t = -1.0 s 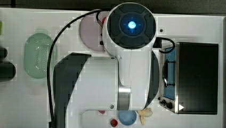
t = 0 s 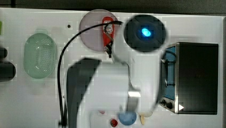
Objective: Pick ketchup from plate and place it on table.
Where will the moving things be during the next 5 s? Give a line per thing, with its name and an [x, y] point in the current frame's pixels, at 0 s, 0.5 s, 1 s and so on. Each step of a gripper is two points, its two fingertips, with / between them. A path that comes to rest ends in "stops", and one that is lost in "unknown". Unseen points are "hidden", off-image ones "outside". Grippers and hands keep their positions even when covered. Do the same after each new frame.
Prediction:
red ketchup bottle: [108, 35] hidden hidden hidden hidden hidden [108, 35] [109, 33] [110, 31] hidden [125, 64]
gripper: [128, 71]/[113, 54] [113, 61]/[99, 50] [113, 48]/[98, 43] [115, 44]/[100, 41] [114, 38]/[101, 37] [114, 37]/[102, 36] [114, 34]/[104, 33] [113, 34]/[102, 33] [116, 34]/[103, 32] [132, 42]/[117, 39] [132, 67]/[120, 63]

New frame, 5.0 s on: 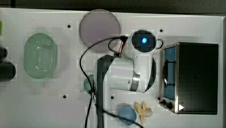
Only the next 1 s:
red ketchup bottle: [125, 63] [120, 74] [117, 82]
gripper: [133, 66]/[121, 62] [128, 80]/[115, 77] [129, 77]/[115, 73]

